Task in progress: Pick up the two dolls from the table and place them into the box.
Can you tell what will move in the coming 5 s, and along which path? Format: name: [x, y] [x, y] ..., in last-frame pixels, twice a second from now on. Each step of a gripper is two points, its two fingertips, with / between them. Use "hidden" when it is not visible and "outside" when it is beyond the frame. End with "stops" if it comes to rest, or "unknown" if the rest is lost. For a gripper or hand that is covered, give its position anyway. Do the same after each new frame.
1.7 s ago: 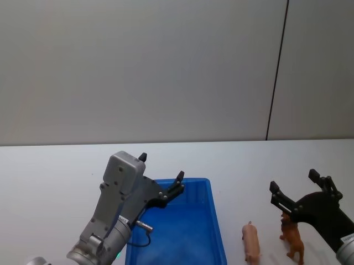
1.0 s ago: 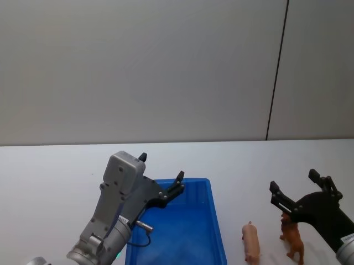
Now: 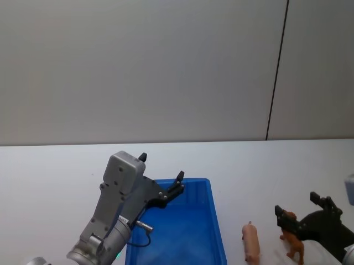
brown toy lion: [292, 236] [292, 236] [288, 229] [277, 212] [267, 195] [240, 185] [202, 182] [182, 206] [166, 226] stops
robot's right gripper: [277, 210]/[310, 196] [276, 230]/[308, 218] [275, 241]/[298, 233] [283, 237]/[294, 234] [269, 206]/[280, 202] [232, 182]/[242, 176] [197, 190]/[206, 183] [177, 200]/[197, 185] [199, 203]/[225, 185] [222, 218]/[249, 201] [229, 236]/[257, 221]

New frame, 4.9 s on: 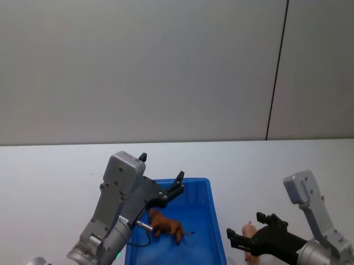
brown toy lion: [166, 226] [166, 226] [166, 226] [166, 226] [166, 226] [162, 224] [157, 224] stops
pink toy pig: [251, 244] [250, 238] [249, 231] [248, 225] [224, 189] [186, 225] [180, 231] stops
robot's left gripper: [144, 155]/[179, 173] [144, 155]/[179, 173] [144, 155]/[179, 173] [144, 155]/[179, 173] [144, 155]/[179, 173] [144, 155]/[179, 173] [144, 155]/[179, 173] [144, 155]/[179, 173] [129, 166]/[165, 183] [93, 196]/[130, 209] [74, 222]/[112, 233]
robot's right gripper: [228, 233]/[256, 217] [233, 247]/[259, 233] [240, 249]/[254, 242] [241, 231]/[252, 225] [216, 196]/[227, 190] [181, 195]/[197, 185] [182, 202]/[208, 184] [212, 207]/[238, 188] [224, 210]/[250, 190] [227, 211]/[253, 191] [228, 211]/[254, 191]

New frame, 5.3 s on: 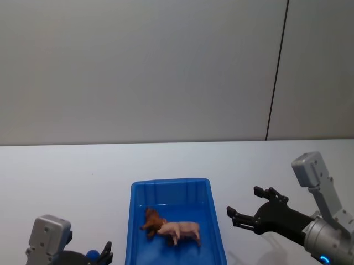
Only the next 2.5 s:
blue toy figure: [95, 261] [95, 261] [95, 261] [103, 257] [124, 246] [144, 235]
robot's left gripper: [70, 234]/[106, 244] [71, 247]/[107, 257] [77, 256]/outside [86, 254]/[104, 261] [99, 217]/[114, 224] [133, 181]/[155, 194]

